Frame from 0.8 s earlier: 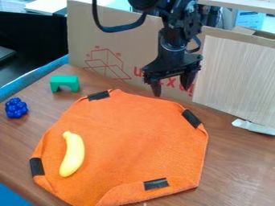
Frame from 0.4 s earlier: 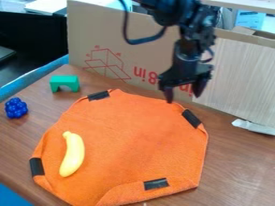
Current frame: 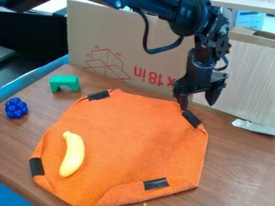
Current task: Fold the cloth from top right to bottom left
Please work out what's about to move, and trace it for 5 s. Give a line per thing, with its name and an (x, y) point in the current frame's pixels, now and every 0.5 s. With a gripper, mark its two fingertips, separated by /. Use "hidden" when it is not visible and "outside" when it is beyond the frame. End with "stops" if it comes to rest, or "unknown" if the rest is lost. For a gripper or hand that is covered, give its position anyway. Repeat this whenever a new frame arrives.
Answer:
orange cloth: (120, 147) (120, 147) (120, 147) (121, 147) (118, 149) (111, 154) (101, 154) (91, 152) (83, 152) (82, 155) (81, 159)
black robot gripper: (184, 110)/(211, 105) (181, 122)/(207, 117) (180, 128)/(202, 124) (182, 125)/(195, 121) (174, 122)/(182, 119) (152, 119)/(160, 116) (110, 118)/(119, 115) (66, 117)/(77, 114) (43, 116)/(58, 111) (33, 112)/(57, 102) (23, 109)/(57, 93)

